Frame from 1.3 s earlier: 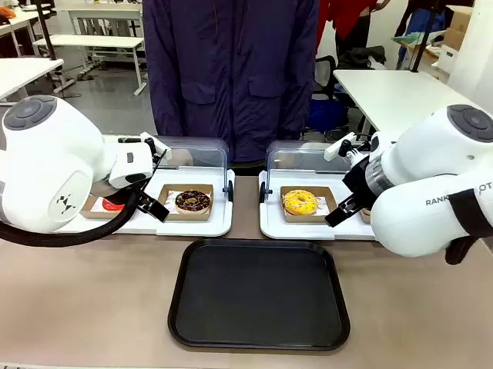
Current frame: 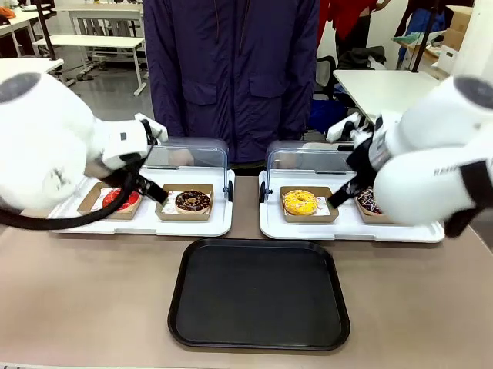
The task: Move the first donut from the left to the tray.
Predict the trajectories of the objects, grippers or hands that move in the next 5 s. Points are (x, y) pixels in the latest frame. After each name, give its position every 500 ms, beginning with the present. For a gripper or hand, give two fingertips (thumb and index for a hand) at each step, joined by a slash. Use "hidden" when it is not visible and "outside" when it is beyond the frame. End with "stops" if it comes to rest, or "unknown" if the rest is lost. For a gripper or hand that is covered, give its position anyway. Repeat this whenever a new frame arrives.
robot's left gripper: (163, 201)/(137, 185) (106, 143)/(90, 132) (38, 137)/(37, 125) (28, 139)/(29, 127) outside outside stops
robot's right gripper: (352, 188)/(326, 204) (399, 133)/(376, 142) (451, 139)/(447, 148) (450, 145)/(449, 154) (485, 133)/(485, 139) (481, 131)/(481, 136) stops

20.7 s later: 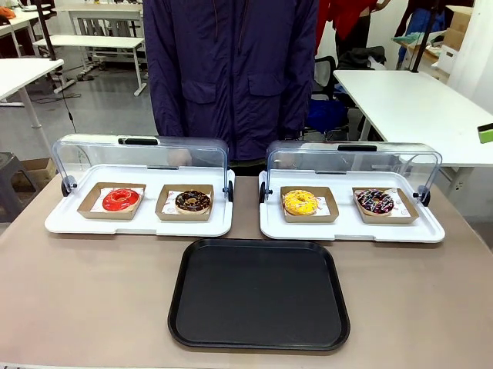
hand on the left: (190, 165)/(183, 169) (190, 164)/(183, 169) (190, 164)/(183, 168) (191, 164)/(184, 168) (181, 155)/(175, 162) (132, 118)/(133, 136) (99, 120)/(95, 141) (103, 121)/(97, 141) stops
hand on the right: (278, 166)/(283, 171) (278, 165)/(283, 170) (278, 165)/(284, 170) (279, 165)/(284, 170) (280, 165)/(285, 170) (280, 165)/(285, 170) (280, 166)/(285, 171) (269, 160)/(274, 167) (263, 159)/(268, 166) (267, 159)/(273, 167) (276, 165)/(281, 170)
robot's left gripper: outside outside outside outside outside outside outside outside outside outside outside/(5, 130)

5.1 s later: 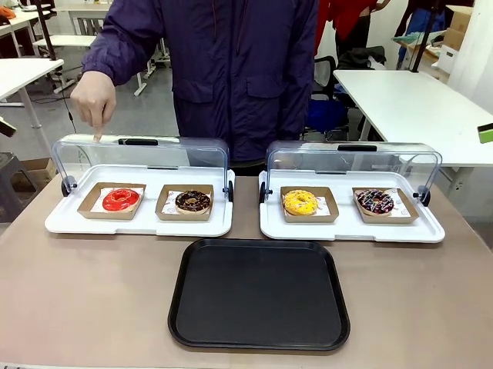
hand on the left: (106, 121)/(98, 141) (106, 121)/(98, 141) (106, 121)/(98, 141) (106, 121)/(98, 141) (106, 122)/(98, 141) (107, 123)/(98, 141) (109, 125)/(98, 141) (110, 127)/(98, 141) (110, 127)/(98, 141) (112, 123)/(102, 135) (114, 117)/(107, 125)
robot's left gripper: outside/(11, 132) (35, 195)/(53, 167) (50, 205)/(64, 176) (55, 206)/(70, 178) (70, 216)/(83, 188) (75, 220)/(87, 194) (79, 221)/(90, 195) (88, 218)/(93, 207) (86, 216)/(88, 211) (88, 216)/(89, 215) (87, 217)/(87, 216)

